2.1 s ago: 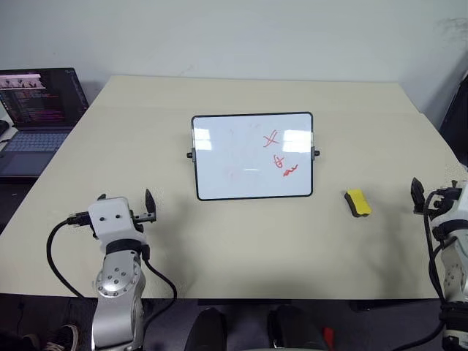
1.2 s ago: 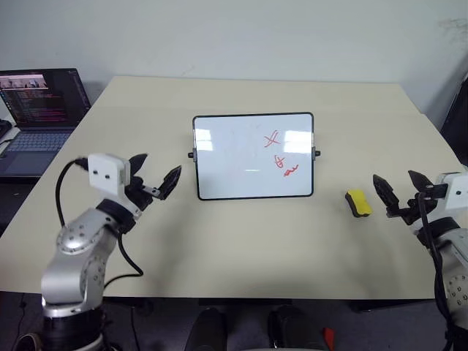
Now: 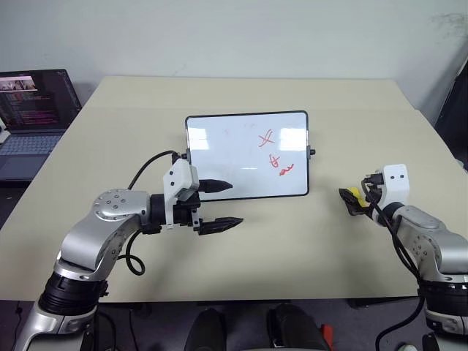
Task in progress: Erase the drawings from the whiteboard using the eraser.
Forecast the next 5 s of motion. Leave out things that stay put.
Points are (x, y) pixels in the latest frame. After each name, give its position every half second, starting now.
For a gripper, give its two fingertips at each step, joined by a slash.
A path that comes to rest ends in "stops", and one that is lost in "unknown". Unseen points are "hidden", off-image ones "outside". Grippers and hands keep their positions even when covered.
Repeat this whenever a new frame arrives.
yellow and black eraser: (356, 200) (357, 200) (358, 200) (349, 195) (305, 175) (273, 132) (272, 139) (276, 135) (267, 143) (262, 146) (263, 151)
left gripper: (233, 186)/(244, 219) (234, 181)/(244, 215) (235, 178)/(245, 212) (226, 175)/(240, 205) (195, 164)/(221, 184) (193, 158)/(219, 179) (203, 157)/(226, 180) (203, 159)/(226, 182) (205, 161)/(227, 185) (204, 164)/(226, 188) (205, 166)/(227, 190)
right gripper: (339, 189)/(368, 183) (341, 188)/(367, 183) (344, 190)/(365, 186) (336, 188)/(354, 183) (289, 171)/(306, 164) (259, 131)/(276, 123) (261, 141)/(277, 131) (266, 136)/(281, 127) (257, 145)/(273, 135) (253, 148)/(267, 138) (254, 153)/(269, 143)

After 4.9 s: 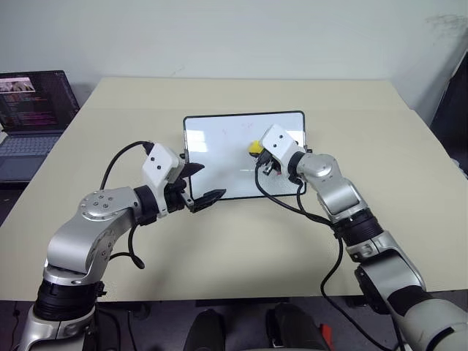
yellow and black eraser: (260, 151) (275, 149) (284, 139) (275, 140) (265, 147) (269, 149) (296, 167) (273, 152) (275, 158) (277, 165) (276, 174)
left gripper: (205, 166)/(227, 190) (208, 167)/(228, 192) (212, 169)/(232, 194) (214, 172)/(233, 198) (216, 173)/(235, 199) (217, 174)/(235, 201) (216, 173)/(231, 200) (210, 181)/(224, 210) (209, 184)/(224, 213) stops
right gripper: (252, 154)/(266, 143) (265, 151)/(281, 141) (274, 141)/(290, 131) (265, 142)/(280, 132) (255, 149)/(271, 139) (257, 148)/(273, 139) (282, 165)/(299, 156) (262, 153)/(278, 144) (264, 160)/(280, 150) (267, 167)/(282, 157) (267, 176)/(282, 166)

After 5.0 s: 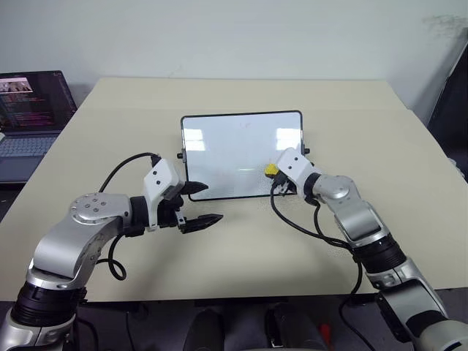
yellow and black eraser: (276, 174) (279, 167) (282, 154) (267, 154) (260, 151) (271, 146) (306, 200) (299, 167) (289, 176) (289, 172) (290, 169)
right gripper: (267, 176)/(282, 166) (269, 170)/(284, 159) (272, 155)/(288, 146) (257, 156)/(273, 146) (250, 153)/(265, 143) (257, 146)/(273, 137) (290, 199)/(307, 189) (288, 167)/(303, 158) (279, 177)/(294, 168) (278, 175)/(294, 164) (279, 171)/(295, 161)

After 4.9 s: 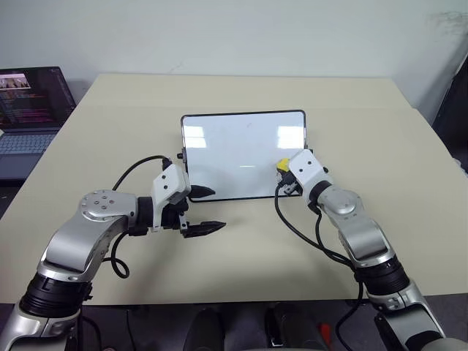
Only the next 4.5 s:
yellow and black eraser: (288, 169) (296, 169) (293, 162) (286, 178) (289, 177) (321, 180) (348, 202) (342, 201) (339, 201) (336, 202)
left gripper: (216, 192)/(226, 224) (214, 193)/(225, 224) (214, 193)/(225, 224) (215, 193)/(226, 224) (216, 192)/(227, 224) (239, 183)/(248, 217) (271, 189)/(275, 227) (262, 185)/(268, 220) (199, 184)/(220, 203) (135, 183)/(173, 186)
right gripper: (278, 171)/(293, 161) (286, 171)/(301, 161) (283, 164)/(298, 154) (276, 180)/(291, 169) (278, 179)/(294, 169) (307, 179)/(325, 172) (337, 198)/(355, 193) (333, 196)/(352, 192) (336, 199)/(361, 195) (339, 203)/(371, 198)

